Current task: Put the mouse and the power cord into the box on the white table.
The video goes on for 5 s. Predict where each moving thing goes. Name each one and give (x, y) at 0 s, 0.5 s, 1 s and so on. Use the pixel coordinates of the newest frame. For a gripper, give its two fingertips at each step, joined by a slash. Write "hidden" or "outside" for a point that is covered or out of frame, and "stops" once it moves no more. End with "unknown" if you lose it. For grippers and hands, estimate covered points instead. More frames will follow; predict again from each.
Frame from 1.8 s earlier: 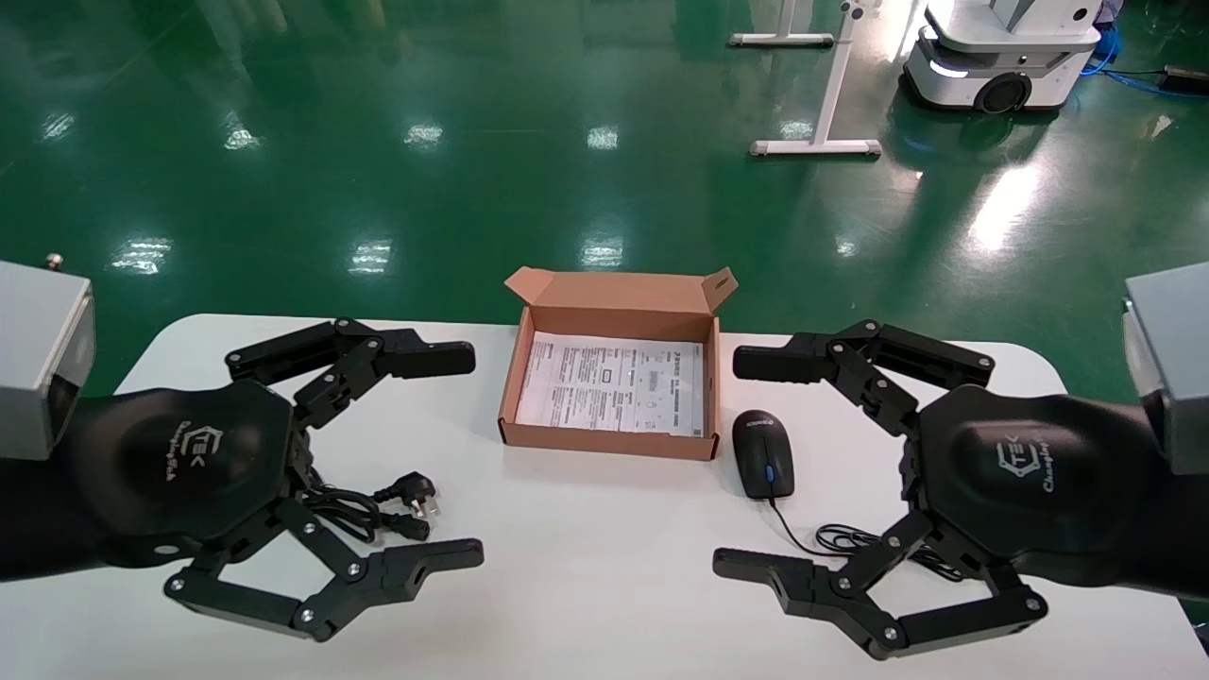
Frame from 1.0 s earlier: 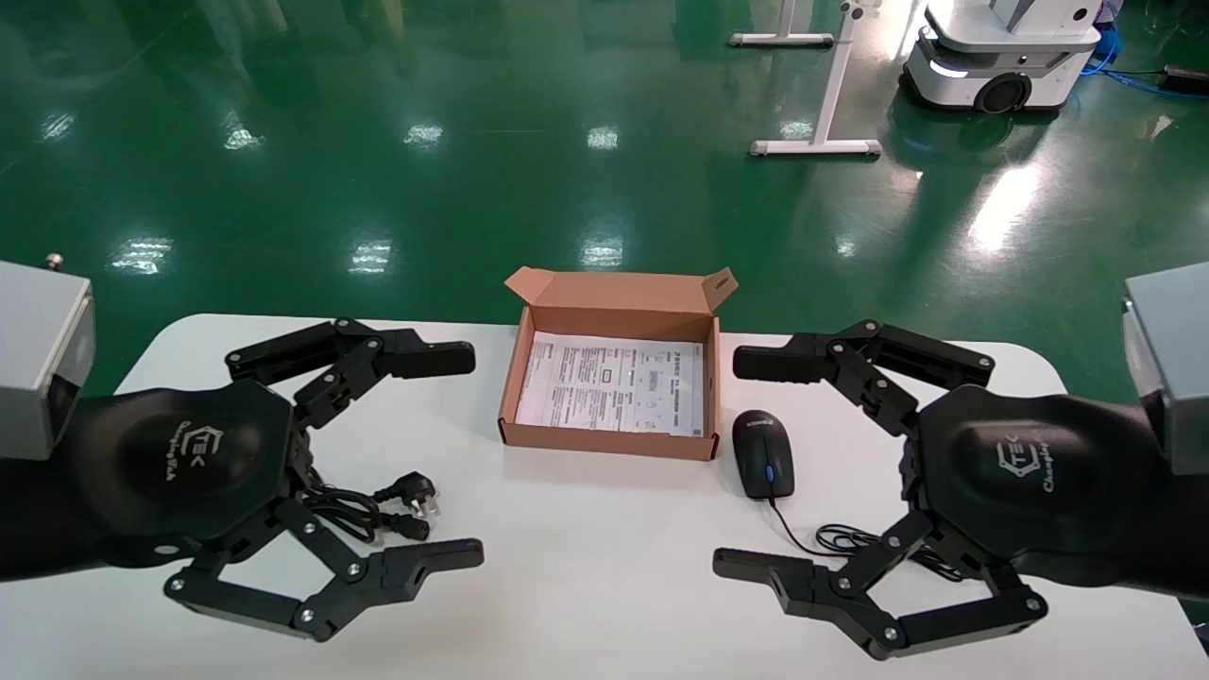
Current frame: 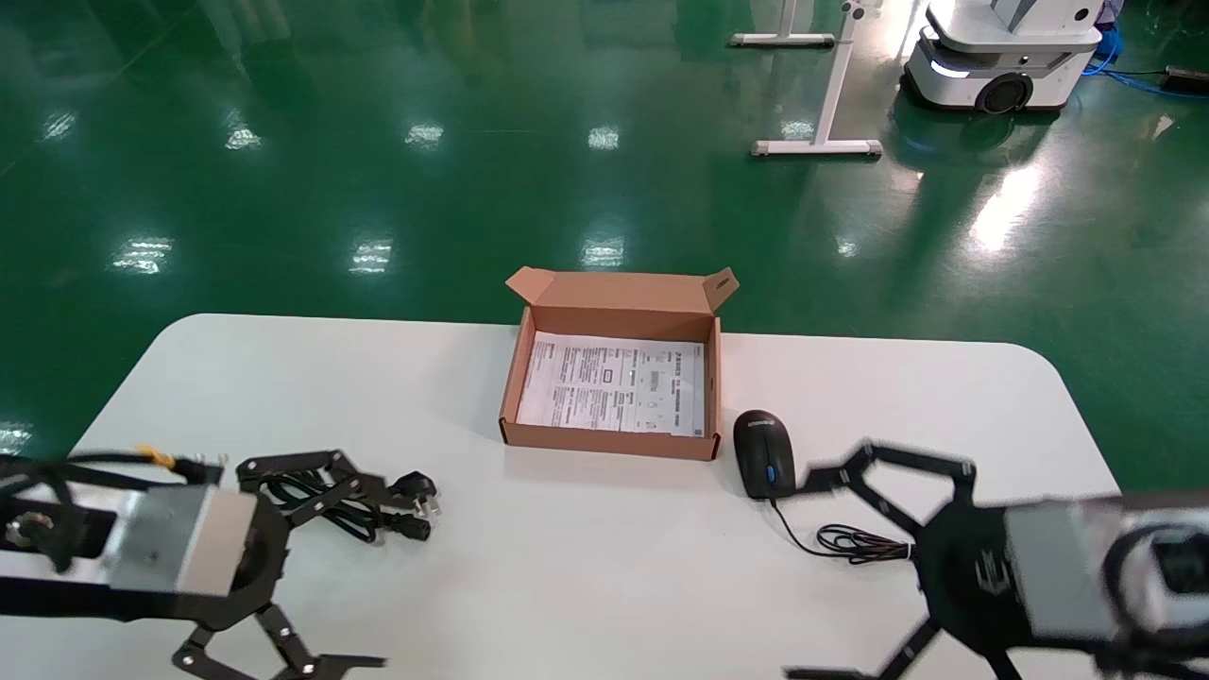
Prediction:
black wired mouse: (765, 457) (765, 457) (765, 457) (765, 457) (765, 457) (763, 455) (759, 451) (715, 424) (643, 382) (584, 348) (574, 352)
black power cord: (351, 504) (351, 504) (351, 504) (351, 504) (351, 504) (352, 505) (356, 501) (368, 425) (387, 305) (402, 214) (402, 233)
robot's left gripper: (370, 644)/(400, 522) (286, 603)/(324, 511) (298, 544)/(330, 465) (306, 550)/(341, 472) (309, 548)/(341, 476) (321, 536)/(342, 488) (331, 513)/(338, 496) (339, 339)/(340, 331) (387, 191)/(386, 183) (391, 189)/(390, 181) (373, 191)/(372, 183)
robot's right gripper: (814, 645)/(798, 508) (895, 630)/(866, 528) (915, 594)/(886, 505) (923, 582)/(898, 497) (918, 576)/(896, 500) (907, 563)/(893, 516) (900, 541)/(896, 526) (893, 384)/(893, 377) (761, 264)/(761, 257) (674, 294)/(674, 288) (619, 339)/(619, 334)

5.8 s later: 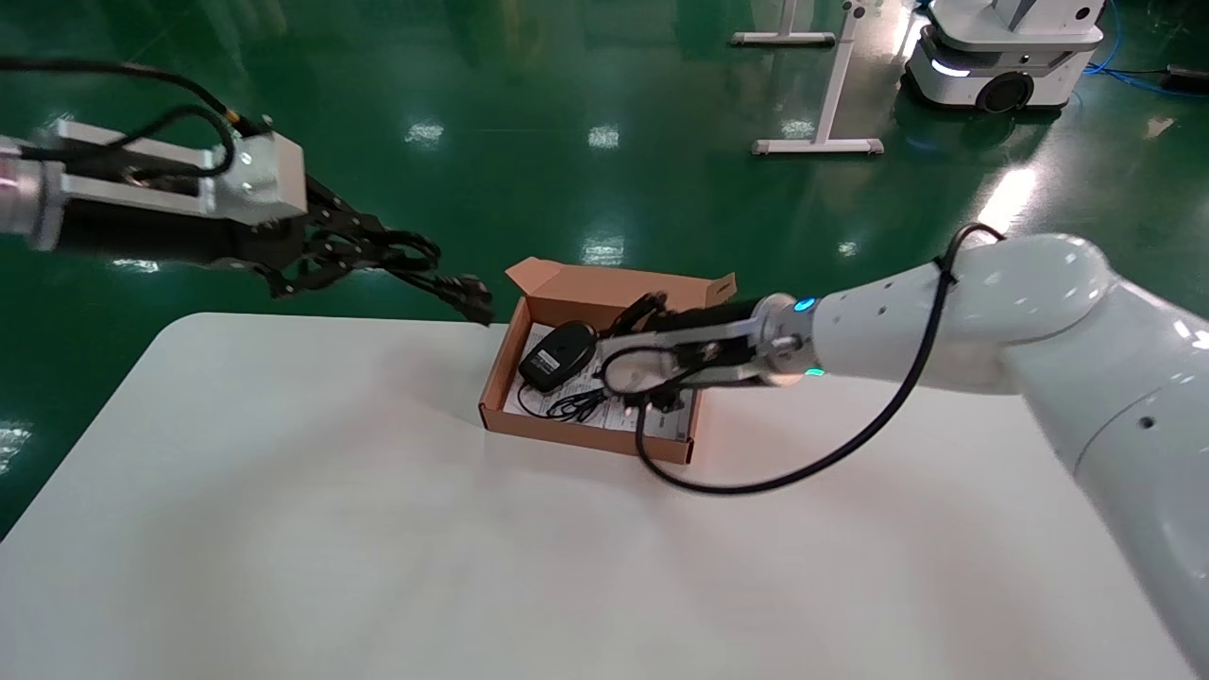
black power cord: (400, 264) (552, 306) (614, 359) (618, 372) (611, 375) (603, 376) stops
robot's left gripper: (405, 245)/(405, 238) (536, 292)/(536, 285) (599, 335)/(600, 328) (608, 346)/(608, 335) (611, 346)/(606, 314) (582, 358)/(562, 286) (524, 405)/(502, 298) (456, 528)/(455, 375) (447, 550)/(450, 389) (450, 539)/(451, 382) (451, 536)/(451, 380)
robot's right gripper: (636, 338)/(635, 324) (802, 291)/(802, 248) (918, 323)/(920, 249) (931, 331)/(941, 246) (856, 334)/(877, 247) (800, 349)/(828, 256) (767, 401)/(793, 291) (754, 527)/(764, 376) (754, 556)/(760, 394) (754, 543)/(762, 387) (754, 539)/(763, 384)

